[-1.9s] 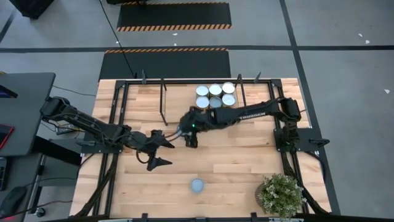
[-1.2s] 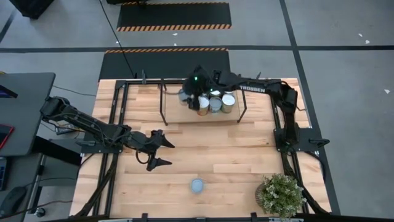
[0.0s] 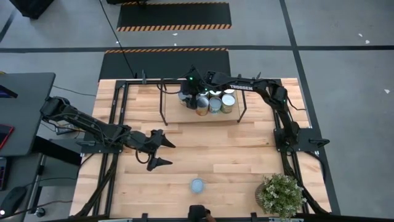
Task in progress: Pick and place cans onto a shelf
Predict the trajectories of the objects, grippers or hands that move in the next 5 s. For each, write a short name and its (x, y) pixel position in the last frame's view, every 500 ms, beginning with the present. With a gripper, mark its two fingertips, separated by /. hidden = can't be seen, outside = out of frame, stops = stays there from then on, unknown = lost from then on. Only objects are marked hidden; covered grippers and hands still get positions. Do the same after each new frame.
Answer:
robot's left gripper: (175, 147)/(172, 163) (175, 148)/(173, 162) (175, 148)/(173, 163) (174, 148)/(170, 164) (174, 146)/(170, 163) (175, 145)/(169, 163) (173, 142)/(168, 160) (169, 142)/(165, 159) (168, 142)/(165, 160) (166, 143)/(162, 161) (163, 145)/(160, 163)
robot's right gripper: (184, 100)/(185, 89) (186, 98)/(188, 87) (186, 100)/(188, 87) (182, 98)/(185, 85) (183, 125)/(186, 111) (196, 153)/(199, 138) (190, 182)/(191, 164) (191, 193)/(189, 175) (195, 193)/(191, 176) (200, 194)/(194, 177) (200, 195)/(194, 179)

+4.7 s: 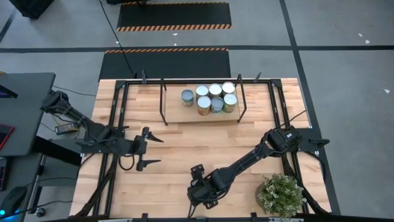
robot's left gripper: (164, 142)/(161, 160) (161, 142)/(159, 160) (157, 139)/(153, 157) (155, 138)/(151, 155) stops
robot's right gripper: (201, 195)/(195, 178) (199, 195)/(193, 179) (199, 195)/(193, 178) (201, 194)/(195, 178) (197, 187)/(193, 175) (186, 159)/(185, 147) (183, 129)/(184, 118) (185, 120)/(186, 108) (185, 118)/(187, 103) (183, 118)/(185, 103) (195, 123)/(199, 108)

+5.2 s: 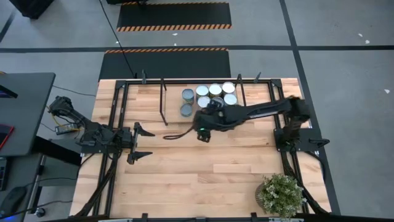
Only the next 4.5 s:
robot's left gripper: (155, 136)/(152, 152) (155, 136)/(152, 152) (154, 127)/(154, 143) (152, 109)/(157, 121) (150, 106)/(156, 117) (136, 97)/(147, 102) (142, 101)/(151, 106) stops
robot's right gripper: (198, 126)/(204, 111) (208, 121)/(214, 107) (221, 113)/(225, 99) (231, 111)/(235, 97) (237, 111)/(241, 98) stops

